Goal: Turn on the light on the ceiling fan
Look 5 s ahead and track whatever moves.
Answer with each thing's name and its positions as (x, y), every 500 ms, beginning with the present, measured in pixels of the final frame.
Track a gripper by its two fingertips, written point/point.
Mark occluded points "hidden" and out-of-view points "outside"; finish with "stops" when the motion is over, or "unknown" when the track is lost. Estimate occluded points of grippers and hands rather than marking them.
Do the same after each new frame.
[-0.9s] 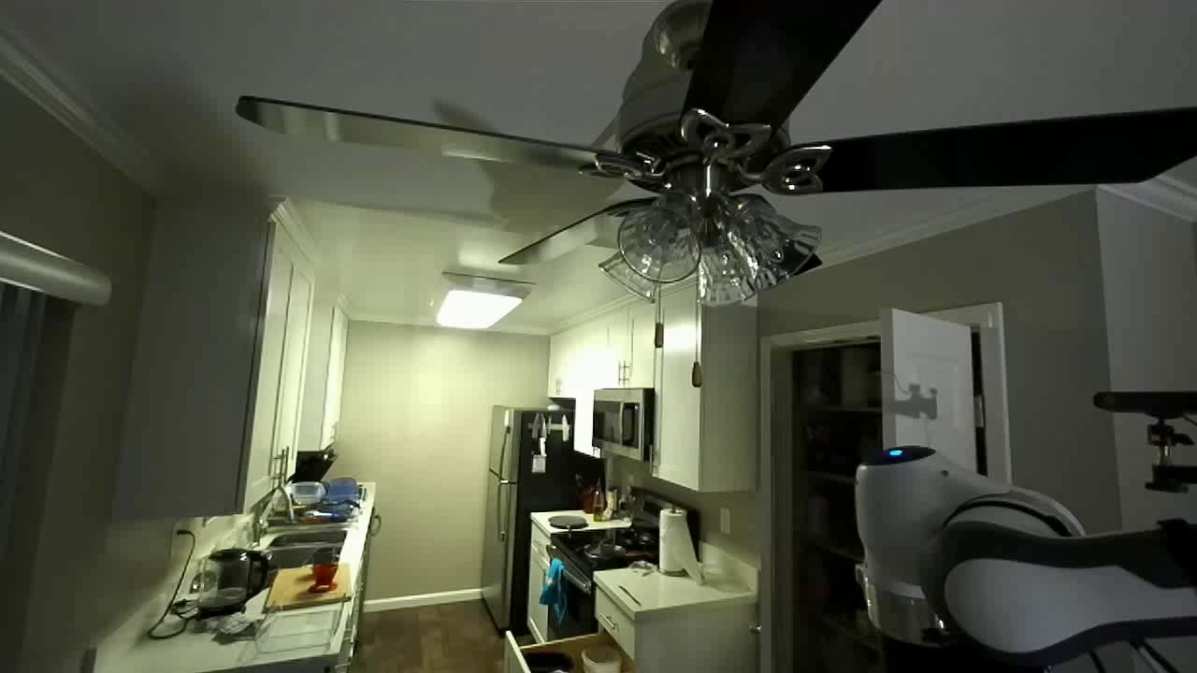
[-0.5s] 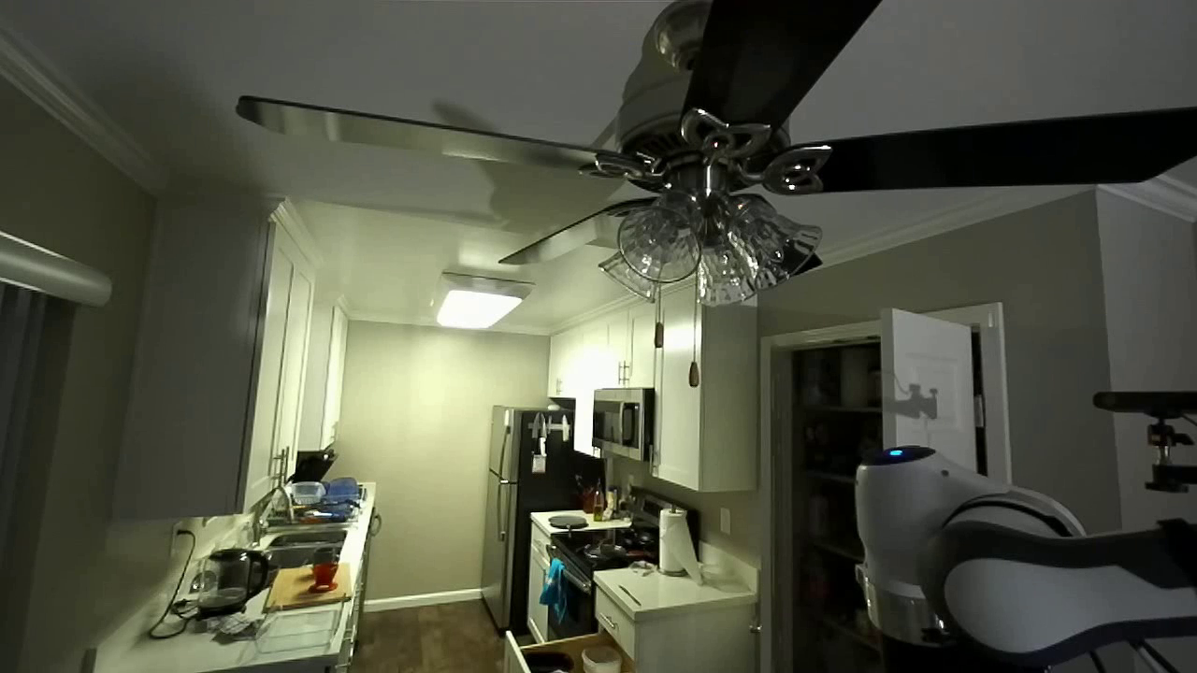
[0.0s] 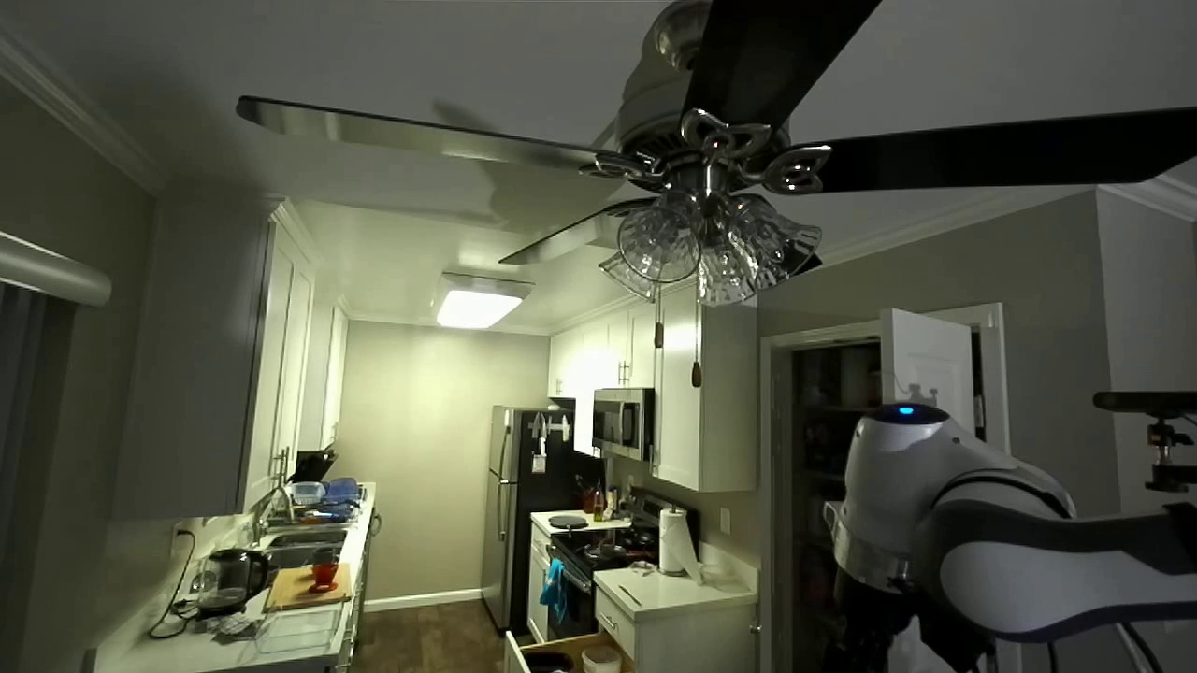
gripper: (875, 669)/outside (803, 564)/(764, 599) (787, 480)/(746, 510) (787, 483)/(746, 513) (768, 452)/(724, 472) (729, 422)/(685, 437) (722, 372)/(677, 385) (719, 355)/(674, 368) (720, 363)/(675, 374) (716, 353)/(676, 362) (705, 360)/(687, 363)

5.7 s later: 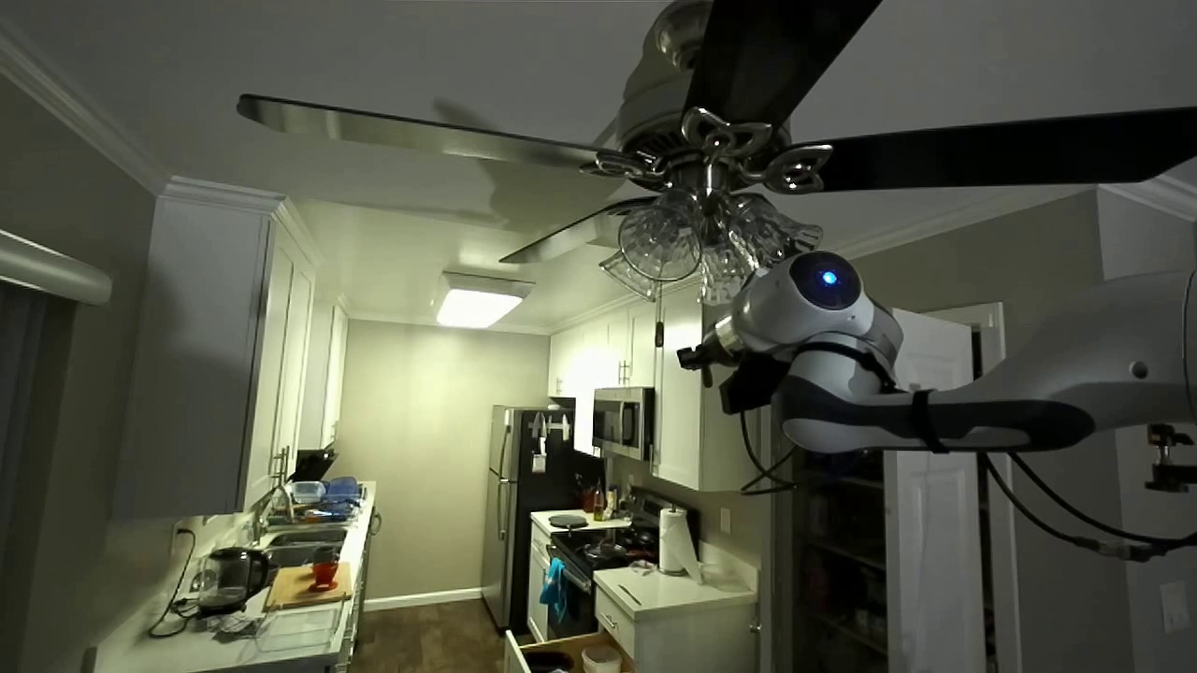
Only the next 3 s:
gripper: (698, 364)/(695, 365) (689, 372)/(686, 373) (700, 360)/(694, 363) (711, 367)/(684, 379) (724, 408)/(684, 428) (743, 399)/(702, 419) (743, 401)/(702, 422)

